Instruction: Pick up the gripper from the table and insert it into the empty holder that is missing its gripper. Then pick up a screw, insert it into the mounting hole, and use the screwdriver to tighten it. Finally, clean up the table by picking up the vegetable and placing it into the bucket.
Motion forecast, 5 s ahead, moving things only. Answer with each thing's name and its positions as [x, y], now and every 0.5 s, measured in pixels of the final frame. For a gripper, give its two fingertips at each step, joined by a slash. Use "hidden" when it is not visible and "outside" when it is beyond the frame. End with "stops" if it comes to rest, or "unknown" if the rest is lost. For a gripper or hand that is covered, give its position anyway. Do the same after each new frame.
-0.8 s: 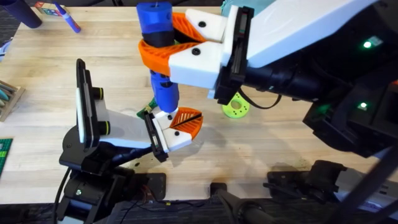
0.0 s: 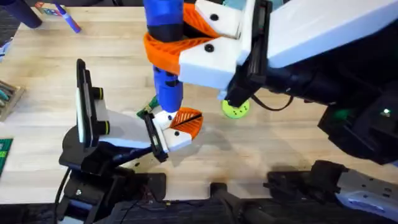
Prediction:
right gripper: [146, 40]/[153, 27] [144, 42]/[151, 30] [142, 44]/[149, 32] [139, 44]/[146, 32] [138, 41]/[145, 29] [141, 40]/[148, 28] [142, 42]/[149, 30] [141, 44]/[148, 32] [139, 38]/[147, 26] [140, 41]/[147, 30] [142, 44]/[149, 33]

